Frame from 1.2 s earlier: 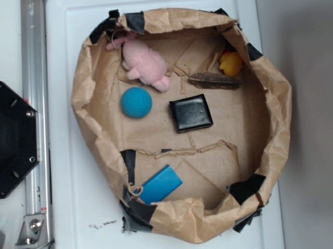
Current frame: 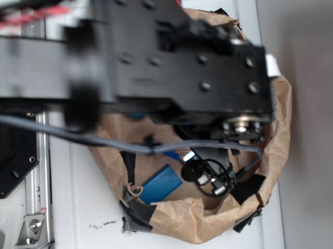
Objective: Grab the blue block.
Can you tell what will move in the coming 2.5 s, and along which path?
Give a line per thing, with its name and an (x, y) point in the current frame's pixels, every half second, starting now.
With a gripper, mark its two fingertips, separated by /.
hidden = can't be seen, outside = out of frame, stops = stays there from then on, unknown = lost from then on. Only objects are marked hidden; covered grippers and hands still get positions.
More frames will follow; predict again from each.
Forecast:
blue rectangular block: (159, 186) (159, 186) (162, 187) (160, 166) (157, 146) (154, 125)
black robot gripper: (169, 122)/(216, 122) (152, 147)/(196, 148) (154, 175)/(178, 182) (151, 156)/(176, 159) (147, 136)/(174, 137) (144, 117)/(171, 114)

